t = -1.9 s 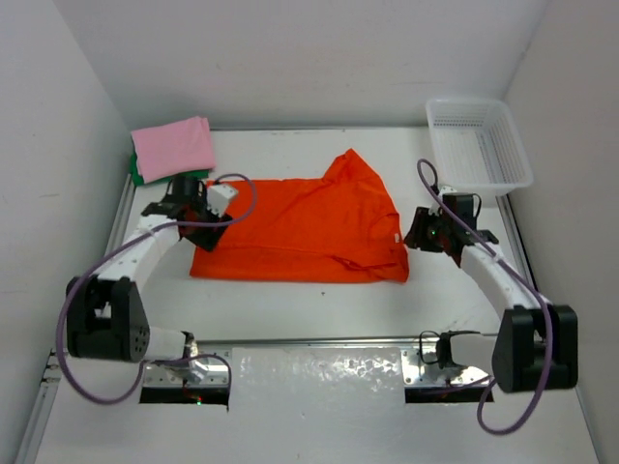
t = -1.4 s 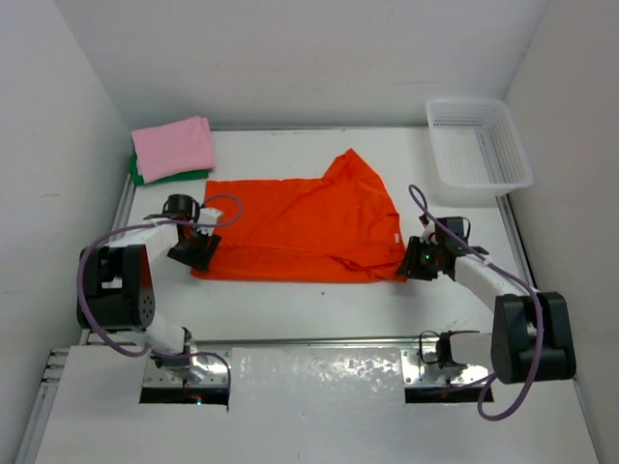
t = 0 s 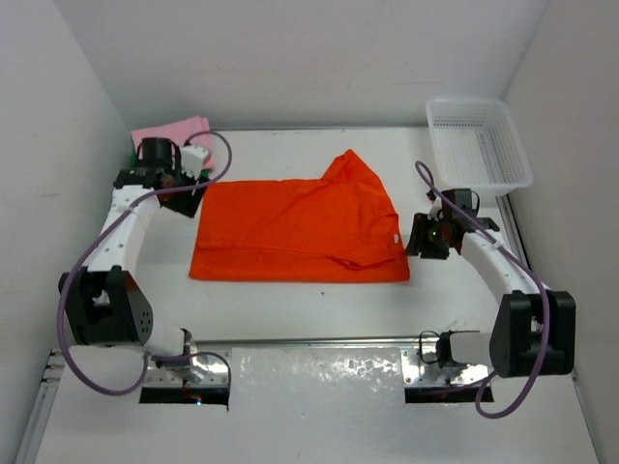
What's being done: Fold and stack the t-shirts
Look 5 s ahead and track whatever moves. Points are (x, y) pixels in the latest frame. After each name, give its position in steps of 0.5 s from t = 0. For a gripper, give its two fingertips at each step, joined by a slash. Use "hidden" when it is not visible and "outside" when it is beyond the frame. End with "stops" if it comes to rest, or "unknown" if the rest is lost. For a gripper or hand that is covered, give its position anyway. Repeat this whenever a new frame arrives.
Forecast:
orange t-shirt: (307, 226) (306, 226) (306, 229) (307, 254) (307, 255) (307, 255) (307, 256) (307, 256) (302, 267) (303, 277) (301, 275)
robot's left gripper: (177, 201)/(197, 211) (184, 262)/(207, 272) (202, 265)/(204, 266) (183, 296)/(202, 306) (153, 196)/(177, 203) (186, 218)/(206, 218) (194, 208)/(214, 209) (215, 209)/(217, 209) (202, 220)/(204, 221) (198, 258)/(199, 259) (192, 217)/(193, 218)
robot's right gripper: (405, 253)/(419, 256) (392, 273)/(410, 278) (395, 270)/(395, 270) (403, 303)/(417, 308) (390, 180)/(409, 181) (357, 174)/(372, 174) (346, 174)/(359, 173) (352, 180)/(353, 180) (380, 223)/(381, 223) (388, 264)/(389, 264) (384, 226)/(385, 226)

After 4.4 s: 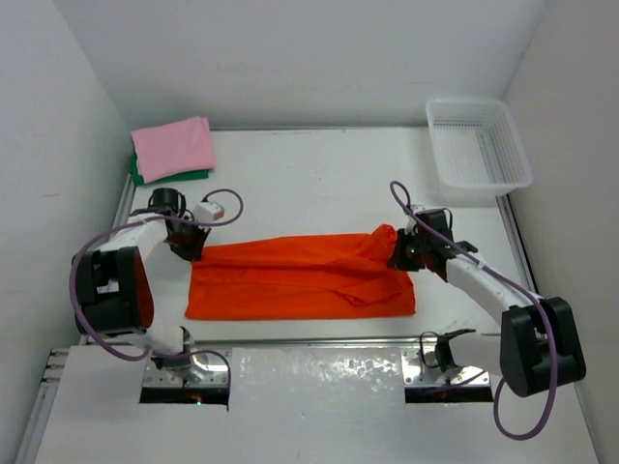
robot's left gripper: (199, 257)/(201, 258) (192, 231)/(194, 232) (194, 230)/(196, 231) (188, 256)/(210, 276) (192, 267)/(201, 274) (277, 199)/(287, 218) (346, 261)/(351, 280) (352, 277)/(352, 279) (353, 271)/(354, 273) (349, 285)/(349, 288) (341, 290)/(338, 304)
robot's right gripper: (388, 264)/(389, 264) (388, 252)/(389, 252) (386, 237)/(387, 237) (387, 272)/(387, 272) (387, 272)/(387, 272) (382, 280)/(383, 280) (377, 280)/(378, 280) (377, 281)/(378, 281) (384, 275)/(384, 275) (381, 293)/(382, 293) (377, 280)/(379, 279)

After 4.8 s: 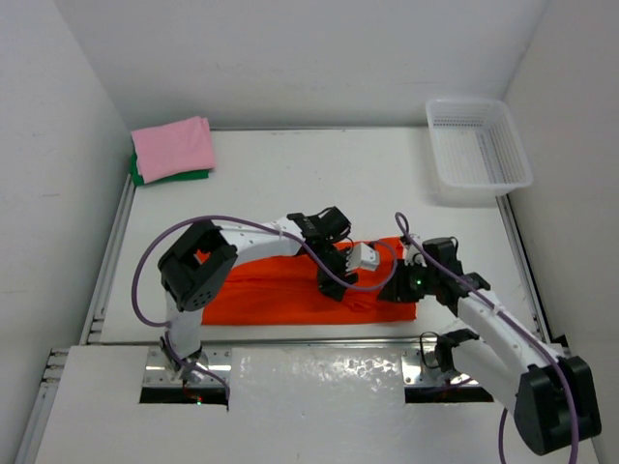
orange t-shirt: (302, 283) (302, 284) (302, 284) (301, 285) (301, 286) (301, 286) (300, 288) (300, 288) (299, 265) (298, 239) (298, 226)
robot's left gripper: (343, 287)/(342, 301) (334, 292)/(329, 305) (323, 266)/(324, 280) (354, 290)/(355, 304) (346, 303)/(345, 315) (350, 293)/(348, 308) (319, 263)/(320, 279) (197, 207)/(216, 218) (173, 254)/(194, 260) (180, 255)/(203, 264) (177, 244)/(199, 253)
robot's right gripper: (378, 296)/(384, 295) (368, 276)/(369, 276) (362, 304)/(362, 304) (364, 298)/(365, 297) (366, 303)/(366, 303) (361, 312)/(361, 312) (361, 308)/(362, 308) (390, 246)/(405, 249) (394, 255)/(398, 255) (359, 169)/(369, 169) (359, 141)/(378, 143)

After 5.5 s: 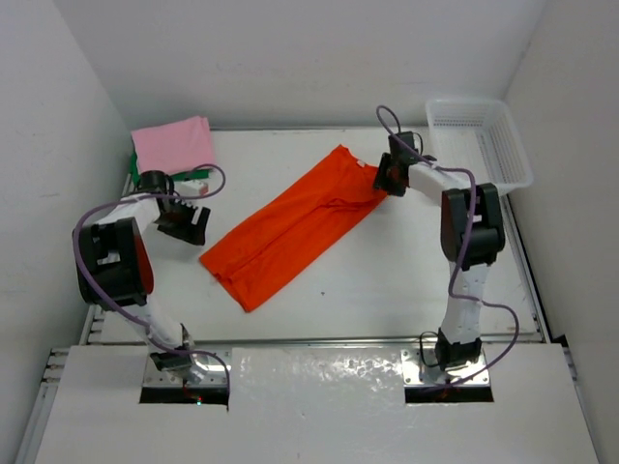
orange t-shirt: (298, 226) (300, 219) (310, 206) (310, 206) (310, 206) (311, 207) (319, 217) (326, 222) (326, 221) (326, 203) (326, 193)
robot's left gripper: (184, 234)/(205, 242) (213, 241)/(230, 256) (248, 250)/(258, 270) (210, 242)/(226, 257) (223, 247)/(235, 268) (222, 247)/(234, 268) (262, 263)/(261, 288) (291, 304)/(278, 321) (298, 305)/(296, 307) (308, 241)/(308, 244) (299, 188)/(299, 190)
robot's right gripper: (377, 188)/(389, 191) (370, 162)/(373, 164) (359, 145)/(379, 154) (355, 246)/(371, 249) (326, 283)/(341, 288) (329, 283)/(329, 283) (349, 295)/(350, 295) (360, 301)/(368, 301) (360, 307)/(361, 307) (356, 250)/(357, 250) (358, 196)/(359, 196)

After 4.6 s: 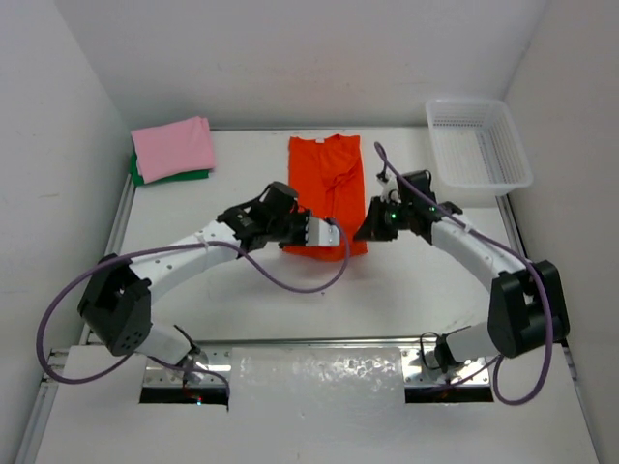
orange t-shirt: (326, 197) (326, 193) (325, 188) (325, 187) (325, 187) (325, 187) (326, 188) (323, 210) (319, 250) (315, 245) (315, 231)
robot's left gripper: (308, 231)/(308, 233) (297, 188)/(297, 191) (298, 185)/(299, 187) (283, 153)/(295, 170) (277, 171)/(284, 188) (290, 227)/(288, 247) (291, 227)/(291, 230) (286, 252)/(286, 254) (274, 297)/(273, 300) (276, 243)/(277, 245) (280, 209)/(281, 211)
robot's right gripper: (355, 237)/(356, 238) (359, 195)/(359, 195) (358, 193)/(358, 194) (365, 173)/(373, 175) (367, 203)/(382, 205) (352, 233)/(367, 238) (352, 236)/(353, 237) (358, 258)/(359, 258) (361, 301)/(362, 301) (354, 244)/(355, 244) (351, 219)/(352, 219)

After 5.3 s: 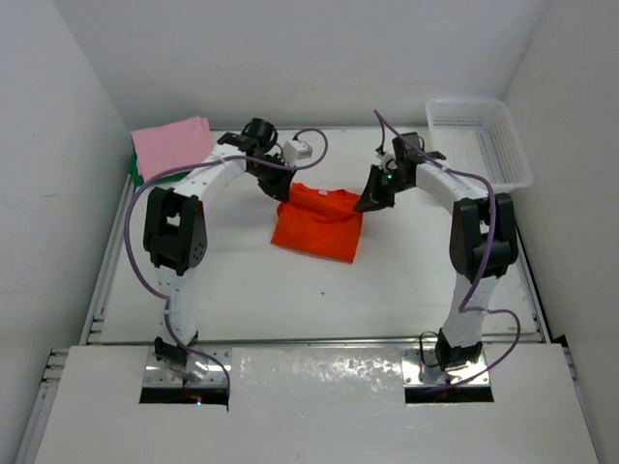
orange t-shirt: (318, 222) (323, 214) (323, 214) (323, 206) (323, 205) (324, 205) (325, 207) (289, 199) (249, 175) (222, 154) (195, 133)
robot's left gripper: (287, 198)/(288, 200) (287, 160)/(298, 167) (290, 151)/(299, 157) (293, 180)/(302, 184) (271, 161)/(294, 166) (278, 204)/(302, 206) (303, 213)/(304, 212) (266, 204)/(268, 204) (227, 153)/(229, 153) (215, 134)/(218, 135) (191, 117)/(194, 117)
robot's right gripper: (356, 210)/(357, 210) (374, 179)/(381, 181) (356, 190)/(357, 190) (357, 186)/(357, 186) (361, 183)/(376, 184) (354, 212)/(369, 216) (351, 211)/(362, 214) (366, 212)/(381, 215) (372, 213)/(388, 216) (375, 217)/(391, 219) (381, 219)/(399, 220)

